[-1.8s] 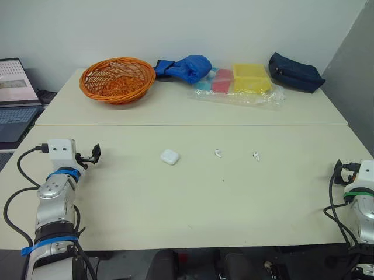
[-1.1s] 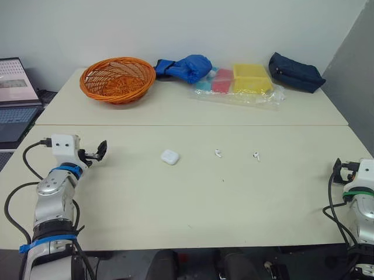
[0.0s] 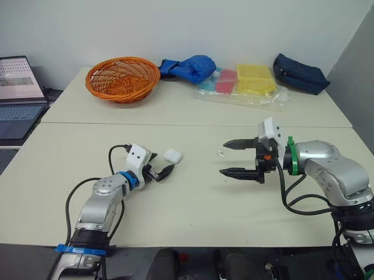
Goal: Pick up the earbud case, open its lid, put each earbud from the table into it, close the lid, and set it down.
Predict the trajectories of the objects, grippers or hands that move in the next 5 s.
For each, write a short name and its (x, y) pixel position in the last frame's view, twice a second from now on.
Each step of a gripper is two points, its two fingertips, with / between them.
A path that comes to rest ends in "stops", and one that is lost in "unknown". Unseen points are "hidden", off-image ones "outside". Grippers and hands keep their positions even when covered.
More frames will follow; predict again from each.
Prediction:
white earbud case: (172, 156) (172, 156) (171, 158) (188, 134) (201, 122) (204, 126) (204, 124) (207, 122) (212, 131) (207, 133) (204, 133)
left gripper: (157, 153)/(174, 164) (169, 149)/(186, 160) (165, 152)/(181, 162) (188, 124)/(194, 143) (205, 110)/(204, 134) (209, 114)/(205, 138) (208, 112)/(205, 136) (210, 110)/(208, 139) (200, 109)/(193, 138) (202, 119)/(196, 140) (204, 126)/(200, 140)
right gripper: (219, 170)/(223, 145) (220, 170)/(223, 144) (222, 169)/(226, 143) (207, 152)/(215, 132) (194, 140)/(206, 125) (191, 137)/(202, 126) (196, 135)/(202, 128) (198, 133)/(205, 126) (206, 138)/(212, 129) (202, 139)/(209, 130) (200, 139)/(206, 130)

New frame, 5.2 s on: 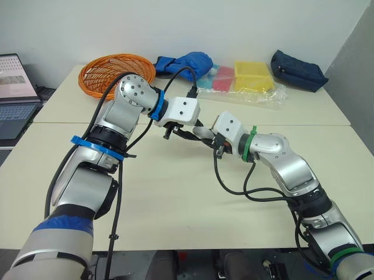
white earbud case: (203, 133) (203, 133) (202, 132) (209, 136) (214, 128) (213, 130) (215, 129) (215, 126) (215, 123) (183, 116) (165, 130)
left gripper: (204, 127)/(200, 139) (203, 127)/(201, 138) (200, 125)/(200, 138) (207, 134)/(210, 143) (212, 126)/(217, 135) (212, 128)/(217, 136) (214, 127)/(219, 136) (214, 125)/(219, 134) (213, 123)/(219, 131) (180, 118)/(189, 121) (163, 133)/(172, 135)
right gripper: (199, 139)/(206, 130) (199, 139)/(205, 130) (204, 141)/(214, 121) (217, 127)/(229, 101) (220, 133)/(228, 106) (221, 122)/(231, 97) (224, 115)/(235, 91) (222, 115)/(233, 92) (221, 115)/(231, 93) (228, 127)/(240, 107) (212, 154)/(227, 139)

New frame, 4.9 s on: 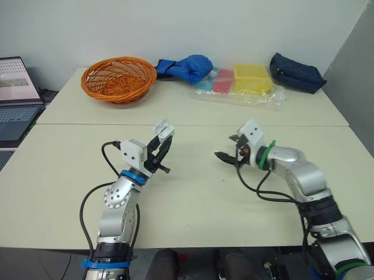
white earbud case: (165, 130) (165, 130) (166, 130) (171, 134) (176, 141) (177, 142) (179, 142) (180, 143) (180, 145) stops
white earbud: (218, 153) (218, 153) hidden hidden hidden hidden hidden hidden (331, 207) (331, 207) (327, 205)
left gripper: (162, 133)/(172, 135) (163, 133)/(173, 136) (164, 133)/(174, 136) (168, 137)/(178, 141) (174, 143)/(183, 146) (175, 144)/(184, 147) (176, 145)/(186, 148) (177, 146)/(187, 149) (177, 148)/(187, 151) stops
right gripper: (214, 153)/(228, 137) (206, 157)/(223, 145) (209, 153)/(214, 149) (267, 193)/(268, 186) (307, 199)/(308, 192) (315, 205)/(316, 198) (320, 207)/(321, 197) (324, 209)/(326, 197) (328, 211)/(331, 200) (326, 213)/(329, 202) (325, 208)/(326, 201)

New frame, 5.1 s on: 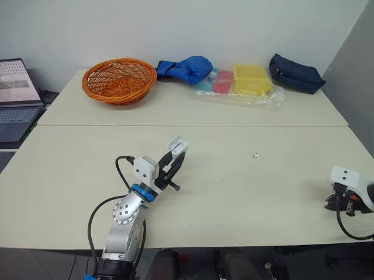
white earbud case: (178, 146) (182, 137) (184, 130) (184, 127) stops
white earbud: (327, 204) (236, 142) (192, 119) (185, 121) (184, 122) (183, 124) (182, 125) (182, 126) (182, 126) hidden (182, 128)
left gripper: (175, 149)/(185, 152) (179, 140)/(189, 143) (182, 133)/(192, 137) (182, 130)/(193, 134) stops
right gripper: (324, 207)/(325, 201) (232, 145)/(235, 138) (187, 121)/(192, 115) (181, 123)/(187, 117) (180, 124)/(185, 119) (179, 126)/(185, 120) (178, 127)/(184, 122) (178, 127)/(184, 122) (177, 126)/(186, 120) (175, 125)/(184, 116) (173, 129)/(178, 124)

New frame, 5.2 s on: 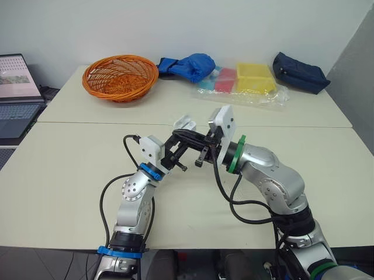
white earbud: (182, 128) (182, 128) (183, 128) (184, 128) (184, 128) (186, 128) (187, 129) (186, 129) (185, 129) (183, 129) (186, 135)
white earbud: hidden hidden hidden hidden hidden hidden (259, 157) (259, 157) (259, 157) hidden (332, 200)
right gripper: (172, 132)/(175, 130) (174, 133)/(177, 131) (176, 134)/(178, 132) (178, 133)/(180, 131) (180, 132)/(182, 129) (216, 141)/(225, 131) (252, 150)/(268, 134) (251, 154)/(264, 143) (250, 159)/(261, 152) (266, 172)/(270, 167) (331, 204)/(329, 197)

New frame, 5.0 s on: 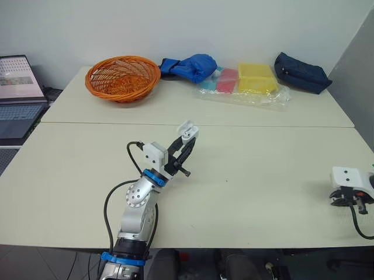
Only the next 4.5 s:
white earbud case: (188, 131) (188, 135) (188, 133) (189, 132) (189, 130) (191, 127) (196, 124) stops
white earbud: (186, 135) (186, 138) (187, 137) (187, 135) (188, 133) (190, 130) (194, 128) stops
white earbud: (332, 200) (332, 199) (335, 202) (338, 204) (339, 203) (273, 142) (217, 101) (206, 107) (203, 113) (203, 115)
left gripper: (185, 134)/(196, 137) (185, 138)/(195, 141) (185, 136)/(196, 140) (186, 135)/(197, 138) (187, 133)/(197, 136) (188, 130)/(199, 134) (193, 128)/(203, 131) stops
right gripper: (331, 204)/(329, 197) (330, 204)/(328, 197) (332, 206)/(331, 196) (335, 208)/(334, 196) (336, 208)/(335, 198) (269, 145)/(271, 139) (212, 103)/(217, 97) (201, 109)/(206, 103) (198, 114)/(204, 108) (198, 116)/(203, 110)

